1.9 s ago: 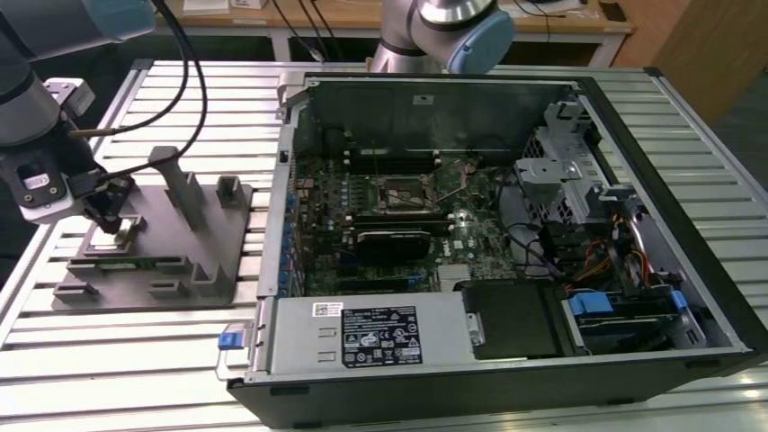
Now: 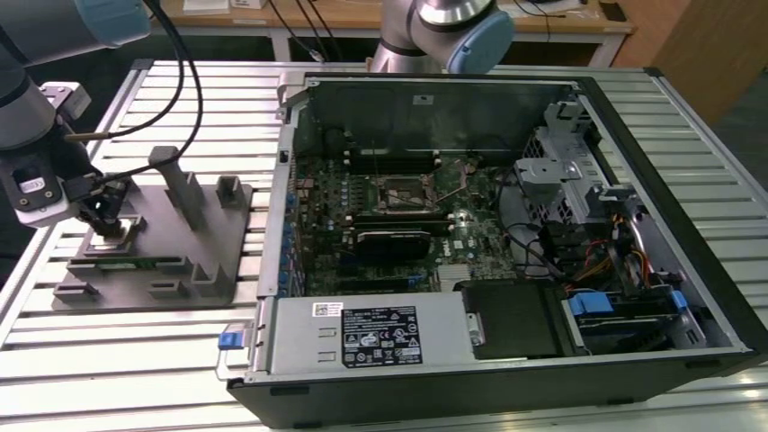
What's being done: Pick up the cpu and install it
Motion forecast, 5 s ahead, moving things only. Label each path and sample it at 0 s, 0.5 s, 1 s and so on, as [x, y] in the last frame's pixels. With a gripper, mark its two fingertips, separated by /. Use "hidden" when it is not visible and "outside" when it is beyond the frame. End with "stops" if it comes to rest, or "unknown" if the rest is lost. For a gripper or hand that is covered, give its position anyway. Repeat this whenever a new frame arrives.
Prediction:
gripper: [120, 237]/[113, 237] [126, 237]/[106, 237] [132, 236]/[98, 236] stops

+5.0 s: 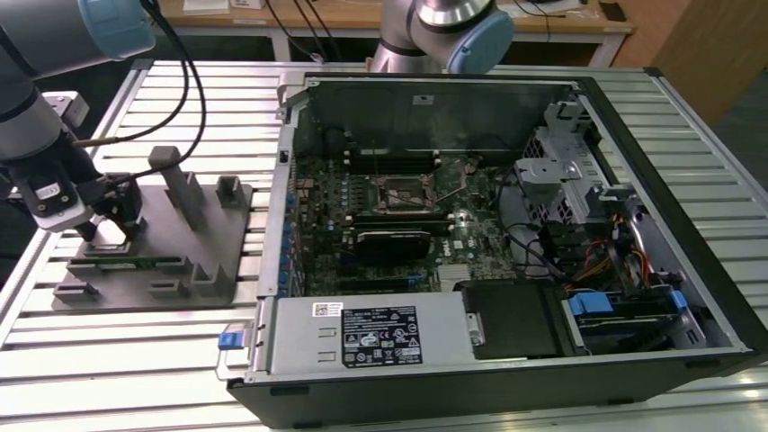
silver square CPU: [110, 234] [110, 234] [110, 234] [110, 234] [109, 232] [107, 230] [105, 228] [103, 226] [102, 224] stops

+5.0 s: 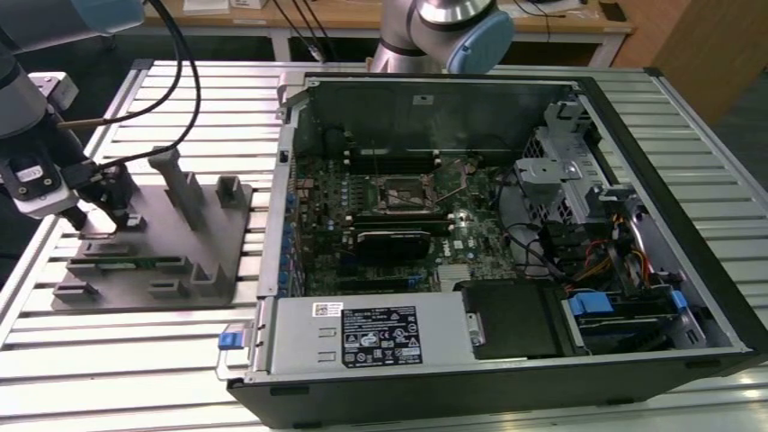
silver square CPU: [98, 221] [97, 219] [96, 218] [94, 216] [92, 214] [91, 212] [89, 210] [88, 208] [85, 206] [83, 202] [80, 199]
gripper: [127, 230]/[92, 232] [126, 229]/[91, 231] [125, 228]/[90, 230] [124, 226]/[89, 228] [122, 224]/[87, 226] [120, 222]/[85, 224] [119, 221]/[83, 222] [118, 219]/[82, 220] [115, 216]/[79, 218] [113, 213]/[76, 214] [110, 209]/[73, 211]

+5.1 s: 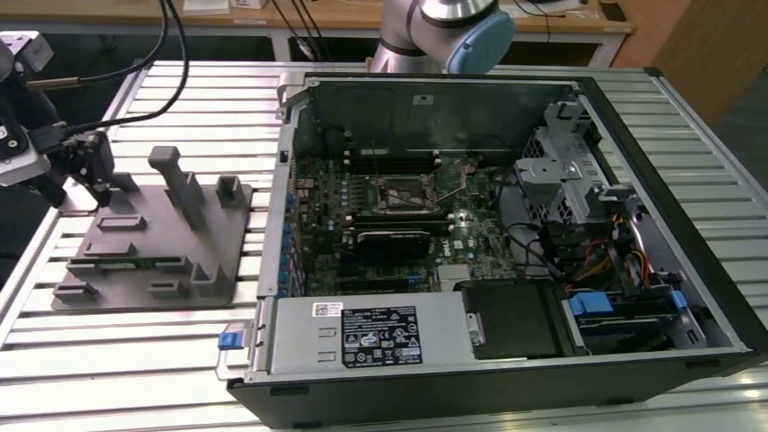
silver square CPU: [79, 198] [75, 195] [72, 192] [69, 189] [66, 186] [63, 182] [60, 178] [56, 175] [51, 170] [46, 165] [41, 159]
gripper: [110, 209]/[72, 210] [107, 205]/[69, 207] [104, 202]/[66, 204] [102, 199]/[64, 201] [99, 196]/[61, 197] [97, 192]/[58, 194] [94, 189]/[54, 191] [91, 185]/[51, 187] [87, 180]/[46, 182] [83, 175]/[42, 177] [78, 169]/[36, 171]

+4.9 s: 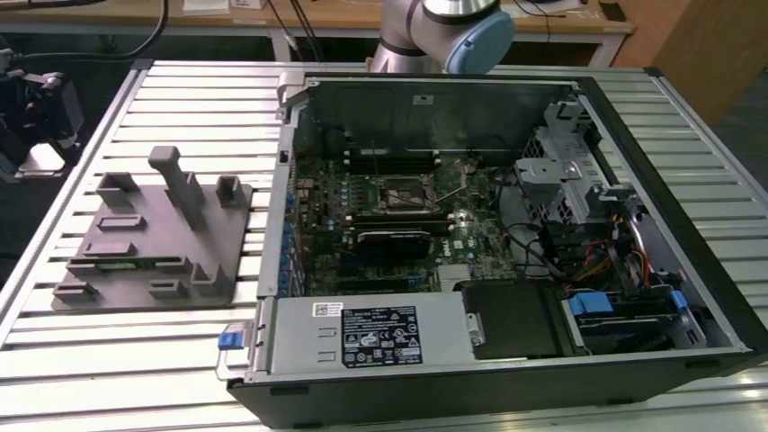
silver square CPU: [42, 161] [35, 153] [29, 145] [22, 137] [15, 128] [8, 120] [1, 112] [6, 112] [11, 112] [20, 112] [36, 112]
gripper: [79, 170]/[37, 172] [74, 164]/[31, 165] [68, 156]/[25, 158] [62, 148]/[17, 150] [56, 140]/[10, 142] [48, 130]/[1, 132] [45, 126]/outside [45, 125]/outside [52, 125]/[5, 127] [62, 125]/[15, 127] [74, 125]/[27, 127]

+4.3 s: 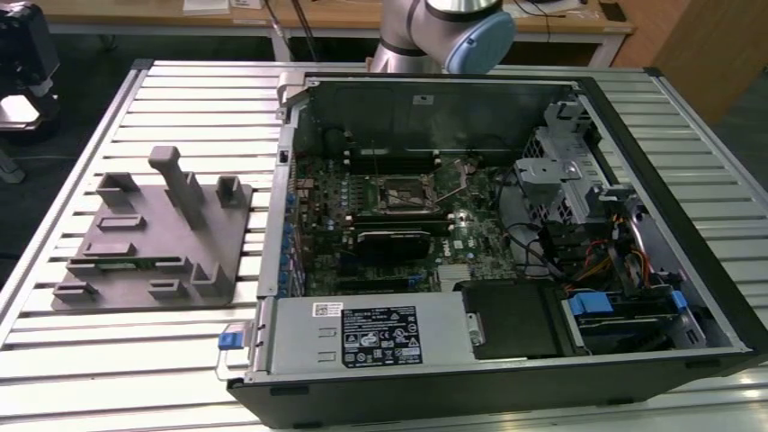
silver square CPU: [14, 112] [30, 112] [45, 112] [60, 112] [75, 112] [92, 112] [109, 111] [126, 111] [144, 110] [163, 110] [182, 110]
gripper: [58, 125]/[10, 127] [69, 125]/[22, 127] [82, 125]/[35, 127] [97, 125]/[50, 127] [114, 125]/[68, 126] [130, 125]/[84, 126] [146, 125]/[100, 126] [162, 124]/[117, 126] [179, 124]/[134, 126] [196, 124]/[151, 126] [213, 124]/[168, 125]

